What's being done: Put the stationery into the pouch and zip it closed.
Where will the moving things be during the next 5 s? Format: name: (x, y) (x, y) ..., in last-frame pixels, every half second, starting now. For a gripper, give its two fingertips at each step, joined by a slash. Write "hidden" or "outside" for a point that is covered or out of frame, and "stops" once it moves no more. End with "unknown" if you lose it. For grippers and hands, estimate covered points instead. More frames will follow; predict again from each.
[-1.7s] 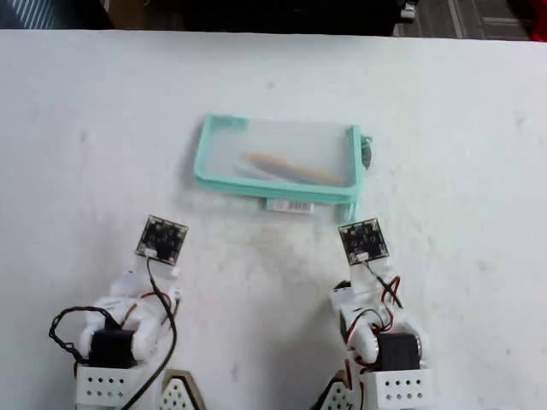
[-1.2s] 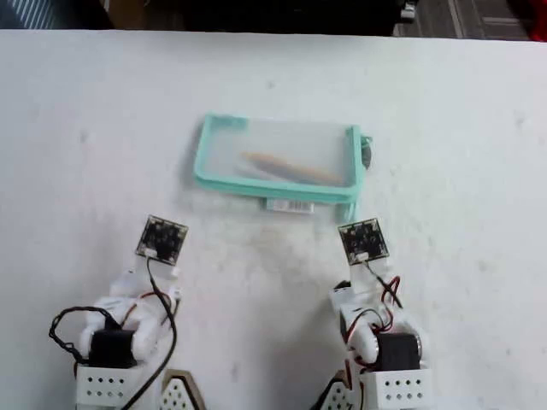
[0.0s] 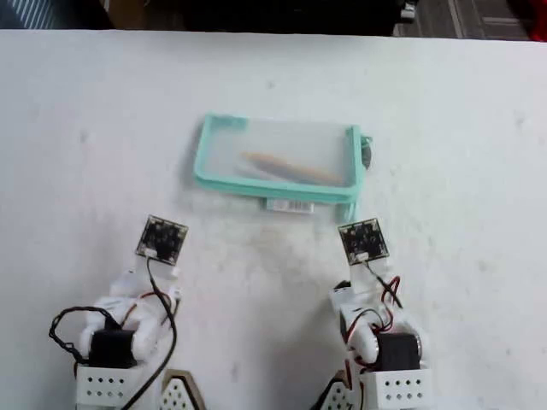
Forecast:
left gripper: (162, 280)/(168, 282) (146, 249)/(151, 251) (128, 210)/(132, 211) (132, 183)/(136, 184) (175, 170)/(179, 173) (215, 194)/(219, 196) (221, 203)/(230, 207) (199, 185)/(225, 195) (187, 183)/(204, 189) (175, 181)/(183, 183) (167, 181)/(173, 182)
right gripper: (349, 280)/(354, 279) (347, 261)/(353, 261) (347, 234)/(352, 233) (355, 206)/(360, 206) (368, 216)/(373, 216) (367, 218)/(372, 218) (365, 222)/(370, 221) (368, 225)/(373, 224) (368, 218)/(374, 217) (368, 211)/(375, 210) (367, 184)/(382, 183)

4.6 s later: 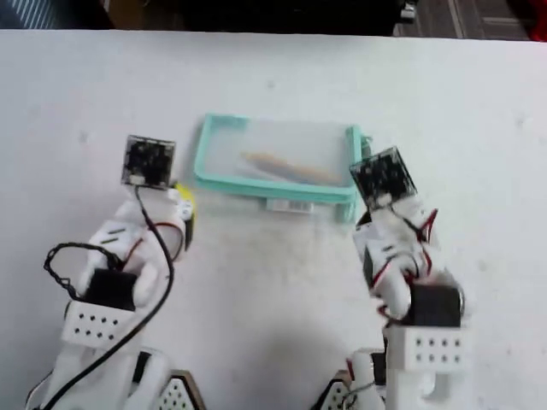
translucent pouch with teal trim: (279, 160) (279, 160) (279, 160) (279, 160) (281, 160) (289, 161) (289, 161) (284, 158) (278, 155) (274, 148) (258, 133)
left gripper: (173, 180)/(179, 182) (166, 181)/(171, 182) (160, 182)/(165, 183) stops
right gripper: (368, 210)/(375, 208) (367, 178)/(383, 176) (365, 151)/(390, 149) (363, 145)/(393, 144) (357, 148)/(385, 147) (368, 154)/(387, 154) (372, 156)/(387, 156) (371, 157)/(380, 158) (370, 157)/(377, 158) (364, 136)/(371, 136) (345, 94)/(352, 93)

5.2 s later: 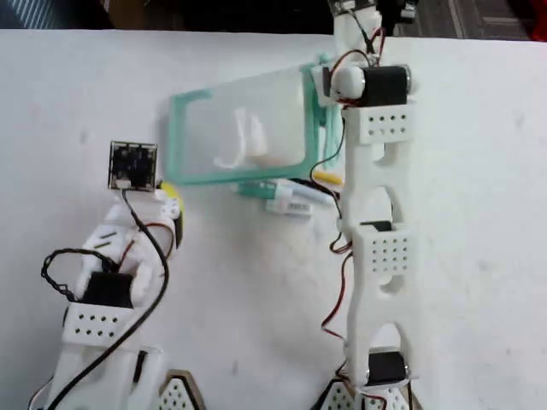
translucent pouch with teal trim: (249, 126) (301, 89) (208, 106) (217, 139) (226, 171) (238, 213) (244, 245) (231, 261) (229, 256) (246, 242) (248, 227)
left gripper: (156, 180)/(162, 181) (156, 180)/(162, 181) (150, 179)/(155, 180) (119, 175)/(124, 176) (89, 171)/(94, 172) (136, 200)/(166, 216) (168, 226)/(208, 252) (169, 246)/(199, 278) (210, 256)/(237, 301) (224, 251)/(251, 293) (224, 230)/(252, 259)
right gripper: (335, 75)/(342, 73) (344, 19)/(351, 15) (261, 23)/(275, 19) (263, 56)/(276, 51) (266, 89)/(276, 84) (279, 153)/(287, 147) (260, 225)/(267, 220) (234, 266)/(238, 260) (242, 261)/(245, 255) (256, 236)/(261, 230) (259, 214)/(264, 208)

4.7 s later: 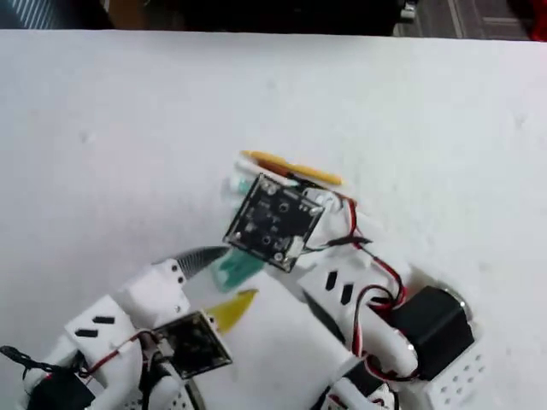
translucent pouch with teal trim: (252, 236) (246, 222) (238, 221) (231, 232) (228, 231) (227, 227) (225, 224) (223, 222) (222, 223) (219, 223) (203, 216)
left gripper: (230, 249)/(257, 290) (221, 218)/(248, 239) (217, 209)/(244, 225) (216, 223)/(245, 248) (212, 221)/(241, 242) (213, 220)/(236, 235) (215, 218)/(232, 228) (215, 218)/(230, 225) (215, 218)/(228, 224) (210, 215)/(222, 221) (195, 205)/(207, 210)
right gripper: (262, 226)/(267, 220) (257, 206)/(262, 200) (247, 203)/(253, 197) (237, 217)/(242, 212) (245, 206)/(251, 200) (265, 179)/(271, 174) (285, 152)/(291, 147) (299, 134)/(306, 130) (306, 129)/(325, 118) (308, 148)/(373, 113) (331, 155)/(390, 137)

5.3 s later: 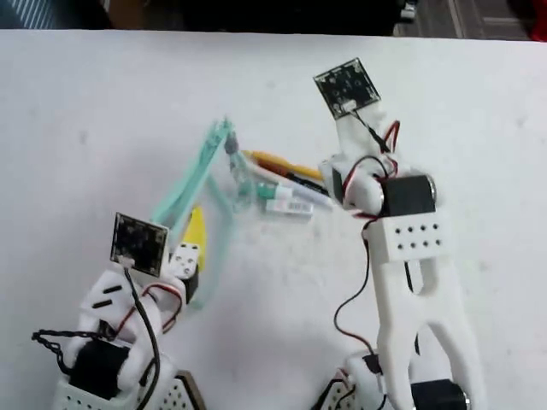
yellow pen: (292, 167) (292, 167) (292, 167) (292, 167) (292, 167) (292, 167) (292, 167) (295, 168) (298, 168) (302, 167) (308, 165)
left gripper: (187, 202)/(199, 206) (187, 202)/(199, 206) (187, 201)/(217, 212) (188, 201)/(222, 214) stops
right gripper: (330, 168)/(379, 155) (320, 174)/(361, 161) (317, 185)/(353, 173) (329, 186)/(359, 176) (326, 184)/(354, 173) (320, 182)/(344, 169) (313, 181)/(334, 165) (311, 179)/(327, 165) (309, 178)/(322, 165) (312, 178)/(322, 167) (322, 180)/(331, 170)

